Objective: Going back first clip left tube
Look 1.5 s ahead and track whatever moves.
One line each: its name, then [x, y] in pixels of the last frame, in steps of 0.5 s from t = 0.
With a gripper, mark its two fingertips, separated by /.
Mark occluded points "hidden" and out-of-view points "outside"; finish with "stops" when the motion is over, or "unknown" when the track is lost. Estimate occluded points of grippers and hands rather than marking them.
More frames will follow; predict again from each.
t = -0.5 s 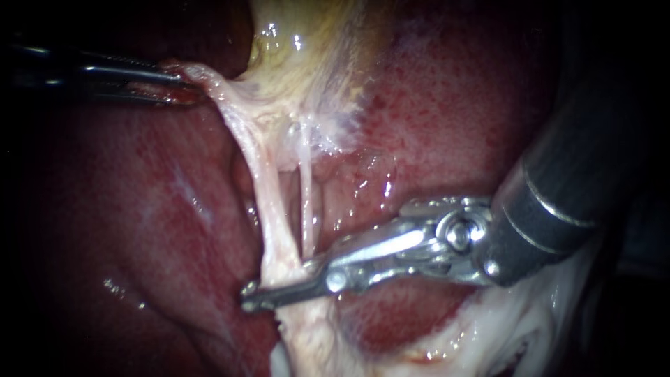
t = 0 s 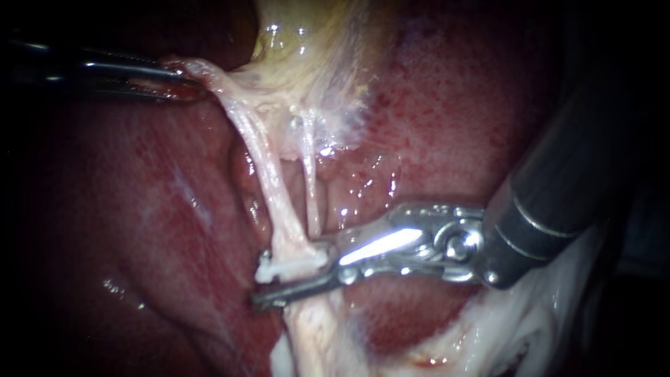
left gripper: [197, 76]/[201, 93] [196, 77]/[200, 95] [203, 83]/[207, 101] [223, 98]/[224, 116]
right gripper: [262, 258]/[254, 302] [337, 207]/[337, 268] [394, 185]/[394, 255] [406, 185]/[406, 257]

